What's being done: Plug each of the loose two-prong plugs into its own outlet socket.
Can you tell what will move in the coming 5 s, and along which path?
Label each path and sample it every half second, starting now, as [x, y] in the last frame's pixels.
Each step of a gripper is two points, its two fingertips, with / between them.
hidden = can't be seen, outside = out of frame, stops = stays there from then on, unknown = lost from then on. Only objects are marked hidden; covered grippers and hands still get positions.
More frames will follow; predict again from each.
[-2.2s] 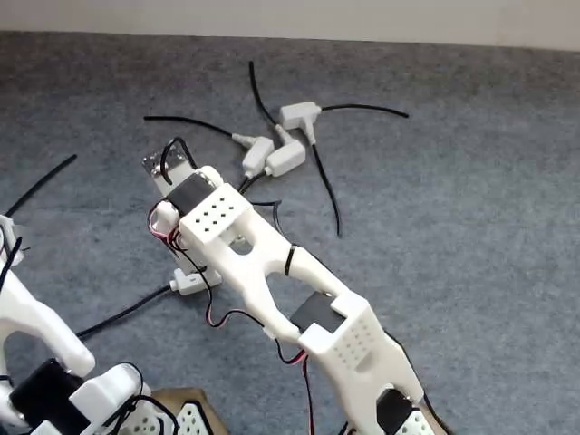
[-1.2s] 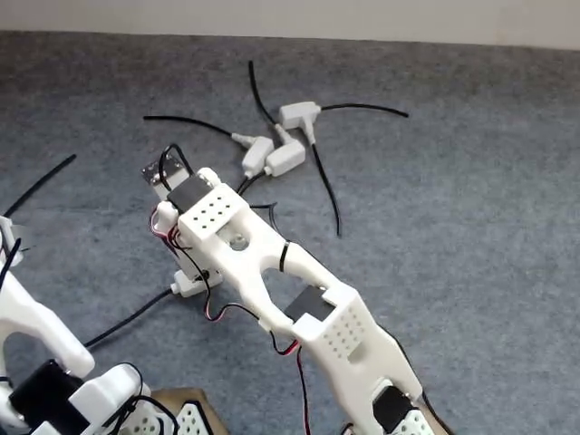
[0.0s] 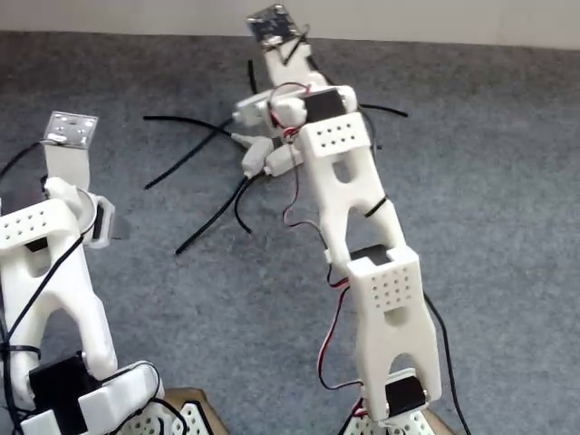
white outlet socket with black cord: [246, 116] [279, 130] stops
white outlet socket with black cord: hidden hidden hidden hidden hidden hidden hidden [118, 212] [217, 311] [220, 327] [217, 328]
white two-prong plug with black cord: hidden hidden [11, 212] [11, 212] [11, 212] [15, 211] [31, 208] stops
left gripper: [125, 230]/[83, 237] [94, 232]/[60, 234] outside outside outside outside outside [129, 214]/[118, 203] [220, 324]/[220, 304] [209, 325]/[211, 308] [207, 322]/[209, 308]
right gripper: [267, 119]/[281, 104] [292, 139]/[308, 122] [231, 201]/[258, 184] [242, 209]/[266, 193] [252, 217]/[274, 203] [265, 214]/[286, 200] [318, 200]/[340, 191] [376, 216]/[401, 215] [406, 255]/[429, 256] [406, 257]/[430, 258] [394, 261]/[419, 261]

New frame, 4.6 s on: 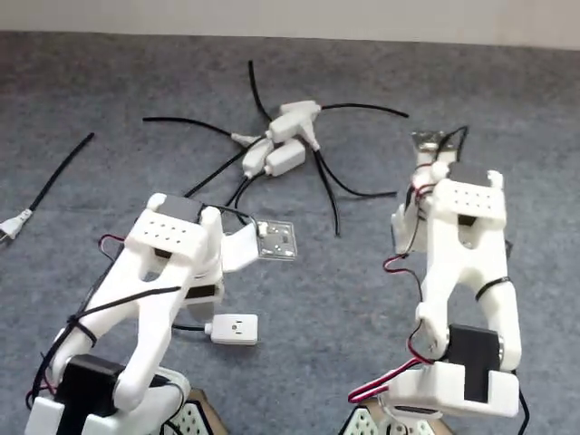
white outlet socket with black cord: [217, 328] [217, 328] [221, 339] [223, 351] [224, 353] [224, 353] [224, 353] [224, 349] [215, 320] [219, 293] [219, 287]
left gripper: [204, 322]/[206, 306] [208, 322]/[210, 308] [213, 322]/[213, 307] [216, 300]/[214, 283] [212, 327]/[207, 300] [213, 352]/[210, 323] [216, 367]/[217, 337] [230, 361]/[232, 340] [211, 336]/[212, 313] [191, 275]/[184, 254] [126, 224]/[101, 211]
right gripper: [405, 256]/[430, 257] [391, 262]/[416, 262] [386, 264]/[411, 264] [386, 264]/[411, 264] [385, 269]/[410, 268] [384, 272]/[409, 271] [383, 274]/[408, 272] [383, 274]/[408, 272] [383, 274]/[408, 272] [372, 277]/[397, 274] [365, 280]/[390, 275]

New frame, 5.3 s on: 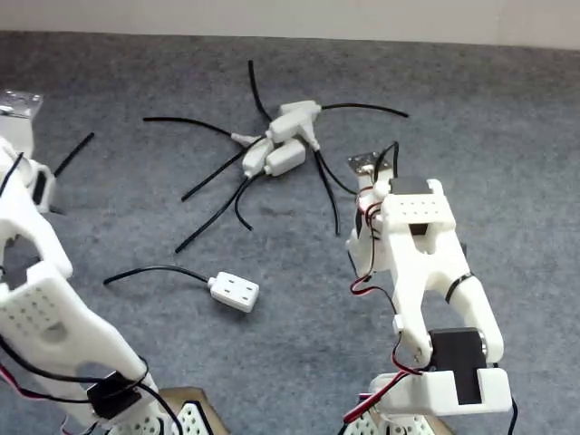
left gripper: [62, 213]/[25, 208] [29, 219]/[2, 208] [21, 221]/[2, 214] [16, 223]/[1, 217] [13, 225]/[1, 219] [12, 227]/[0, 221] [23, 225]/[5, 218] [36, 222]/[10, 215] [53, 227]/[12, 213] [34, 224]/[2, 213] [32, 227]/[0, 215]

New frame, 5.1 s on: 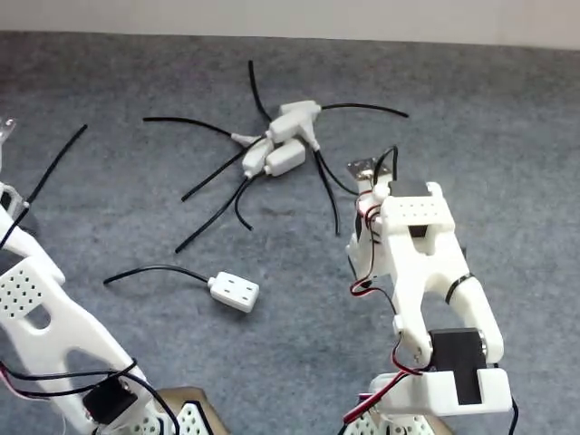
white two-prong plug with black cord: [28, 202] [28, 202] [30, 202] [30, 202] [33, 208] [35, 214] hidden hidden [331, 285] stops
left gripper: [33, 228]/[0, 216] [20, 223]/[2, 215] [20, 220]/[4, 211] [40, 225]/[4, 210] [39, 227]/[13, 215] [65, 215]/[51, 207] [138, 186]/[125, 176] [265, 261]/[255, 246] [332, 288]/[322, 273] [315, 264]/[294, 244] [173, 192]/[138, 187]
right gripper: [365, 285]/[390, 281] [365, 288]/[390, 283] [365, 288]/[390, 283] [365, 288]/[390, 283] [365, 288]/[390, 283] [369, 288]/[393, 283] [377, 286]/[401, 284] [413, 304]/[437, 301] [396, 328]/[422, 313] [394, 328]/[420, 312] [379, 322]/[402, 304]

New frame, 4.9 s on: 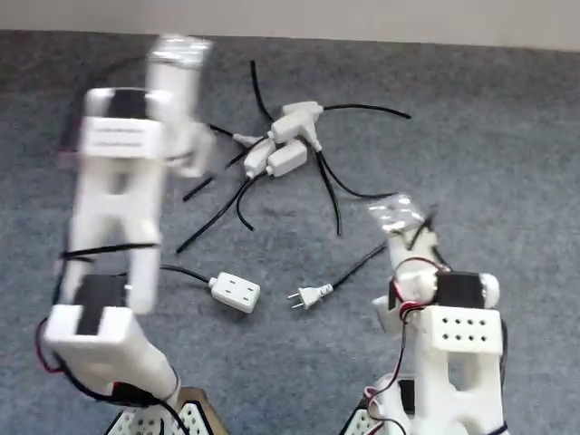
white two-prong plug with black cord: [330, 287] [330, 287] [330, 287] [330, 287] [330, 287] [326, 284] [322, 282] [315, 246] [308, 215] [296, 227] [259, 254]
left gripper: [207, 181]/[174, 177] [67, 234]/[24, 229] [40, 280]/[0, 275] [41, 278]/[0, 274] [30, 285]/[0, 281] [20, 292]/[0, 288] [10, 299]/[0, 295] [33, 276]/[11, 273] [142, 242]/[83, 229] [227, 254]/[130, 214] [214, 247]/[121, 206]
right gripper: [394, 326]/[420, 310] [330, 311]/[344, 284] [319, 315]/[324, 283] [317, 317]/[320, 282] [329, 303]/[329, 280] [320, 299]/[323, 279] [311, 296]/[316, 279] [302, 259]/[312, 246] [295, 227]/[307, 217] [279, 241]/[291, 231] [242, 267]/[253, 256]

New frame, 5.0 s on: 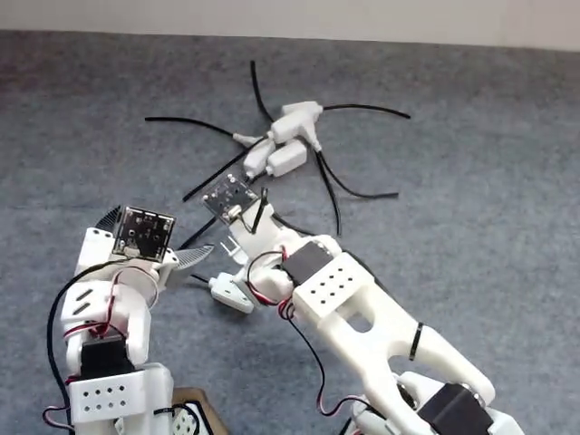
white two-prong plug with black cord: [259, 254] [249, 260] [240, 274] [251, 265] [255, 262] [245, 289] [248, 281] hidden hidden hidden hidden
left gripper: [214, 247]/[121, 206] [214, 246]/[121, 205] [217, 247]/[126, 203] [221, 256]/[129, 217] [222, 260]/[129, 226] [201, 239]/[97, 216] [220, 266]/[124, 237] [207, 263]/[110, 241] [191, 260]/[94, 246] [179, 258]/[82, 249] [179, 258]/[82, 249]
right gripper: [242, 267]/[253, 256] [232, 275]/[243, 263] [223, 286]/[235, 274] [236, 274]/[248, 261] [241, 269]/[253, 256] [228, 300]/[240, 286] [235, 288]/[246, 275] [256, 275]/[268, 262] [254, 281]/[266, 268] [237, 303]/[245, 288] [247, 304]/[249, 287]

